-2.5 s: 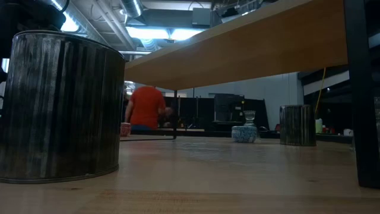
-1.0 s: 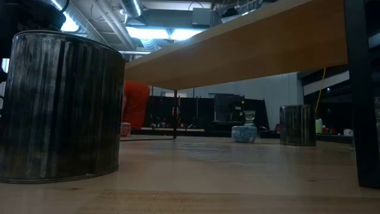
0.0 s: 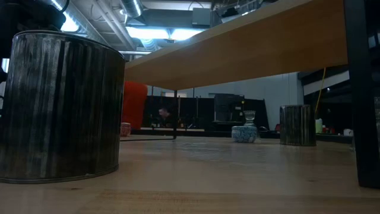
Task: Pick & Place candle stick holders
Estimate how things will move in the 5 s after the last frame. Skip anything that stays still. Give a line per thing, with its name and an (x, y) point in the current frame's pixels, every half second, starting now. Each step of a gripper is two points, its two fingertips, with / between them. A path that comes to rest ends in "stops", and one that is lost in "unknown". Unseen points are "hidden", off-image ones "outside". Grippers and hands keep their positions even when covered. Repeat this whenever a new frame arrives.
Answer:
robot gripper: outside outside outside outside outside outside outside (297, 98)/(301, 98) (294, 101)/(303, 103) (290, 105)/(306, 108) (287, 104)/(303, 108)

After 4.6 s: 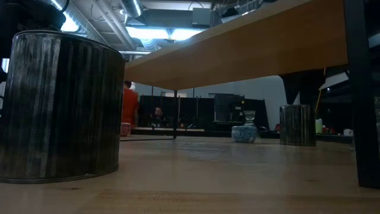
robot gripper: (290, 105)/(306, 109) (286, 104)/(302, 108) (282, 103)/(298, 106) (281, 103)/(296, 105) (283, 102)/(297, 105) (285, 102)/(298, 104) (290, 104)/(295, 103) (283, 99)/(299, 97) (282, 97)/(301, 95) (286, 98)/(305, 101) (287, 102)/(306, 107)

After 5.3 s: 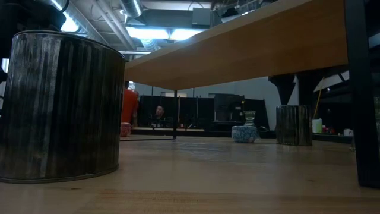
ribbed metal candle holder: (294, 125) (294, 125) (294, 125) (294, 125) (296, 125) (295, 115) (291, 92) (292, 75) (293, 67) (295, 61) (296, 56)
robot gripper: (284, 107)/(305, 111) (284, 111)/(302, 112) (285, 112)/(302, 113) (285, 113)/(302, 114) (288, 112)/(304, 113) (287, 102)/(302, 104) (285, 80)/(296, 82) (286, 62)/(297, 64) (287, 54)/(298, 56) (289, 48)/(299, 51) (290, 43)/(301, 46)

